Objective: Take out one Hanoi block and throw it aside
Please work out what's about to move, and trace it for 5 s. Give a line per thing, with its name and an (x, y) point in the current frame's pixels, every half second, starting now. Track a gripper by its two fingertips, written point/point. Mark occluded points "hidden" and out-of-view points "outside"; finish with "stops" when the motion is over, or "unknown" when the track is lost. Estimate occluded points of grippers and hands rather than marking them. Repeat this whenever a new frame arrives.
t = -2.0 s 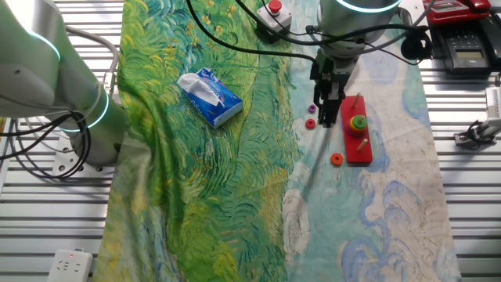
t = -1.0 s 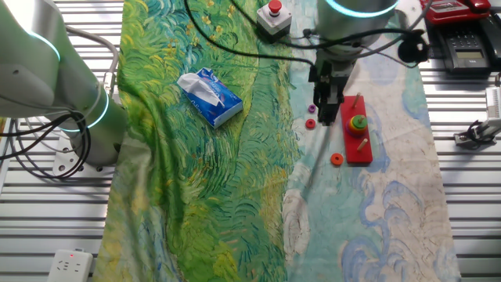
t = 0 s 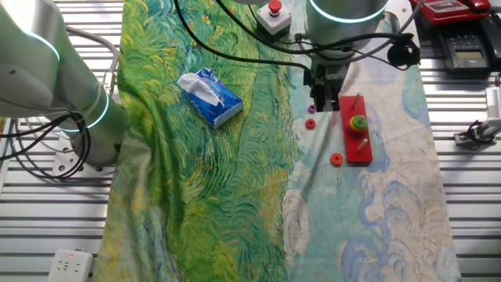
gripper: (319, 104)/(319, 104) (320, 104)/(320, 104) (348, 107)/(348, 107) (353, 109)/(353, 109) (353, 108)/(353, 108) (352, 107)/(352, 107) (368, 107)/(368, 107) (362, 109)/(362, 109) (384, 116)/(384, 116) (385, 114)/(385, 114) (380, 118)/(380, 118)

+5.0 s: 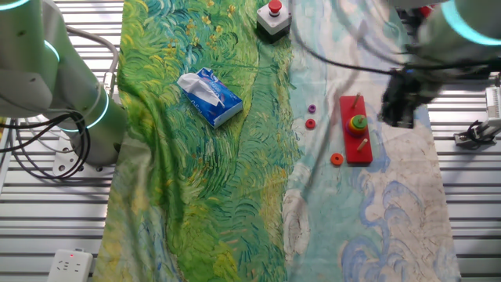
gripper: (381, 118)/(381, 118) (374, 112)/(374, 112) (376, 107)/(376, 107) (378, 99)/(378, 99) (371, 109)/(371, 109) (367, 107)/(367, 107) (365, 109)/(365, 109) stops

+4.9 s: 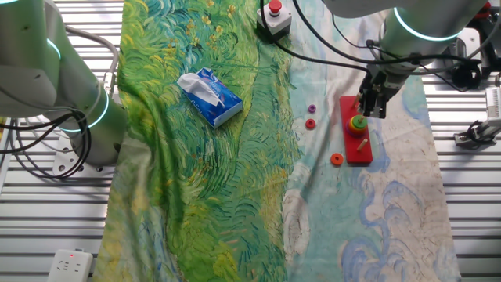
gripper: (362, 111)/(362, 111) (362, 111)/(362, 111) (362, 111)/(362, 111) (361, 111)/(361, 111) (360, 112)/(360, 112) (362, 115)/(362, 115) (361, 117)/(361, 117) (360, 116)/(360, 116) (362, 114)/(362, 114) (361, 114)/(361, 114) (361, 109)/(361, 122)

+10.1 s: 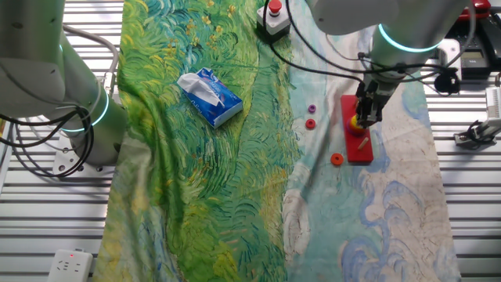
green Hanoi ring: (362, 119) (366, 115) (366, 110) (351, 103) (343, 94) stops
gripper: (361, 113)/(360, 123) (363, 107)/(363, 118) (361, 103)/(361, 114) (345, 98)/(344, 108) (342, 87)/(340, 97) (341, 88)/(339, 98) (338, 89)/(337, 100) stops

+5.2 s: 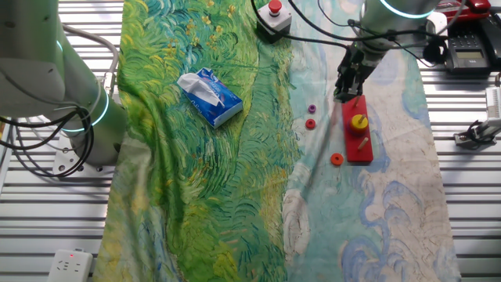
green Hanoi ring: (341, 95) (334, 96) (324, 97) (318, 94) (312, 91) (310, 96) stops
gripper: (339, 90)/(338, 100) (334, 90)/(333, 100) (320, 91)/(319, 102) (312, 87)/(311, 97) (311, 85)/(309, 94) (311, 83)/(309, 95) (312, 79)/(309, 98) (311, 82)/(310, 95) (311, 86)/(310, 93) stops

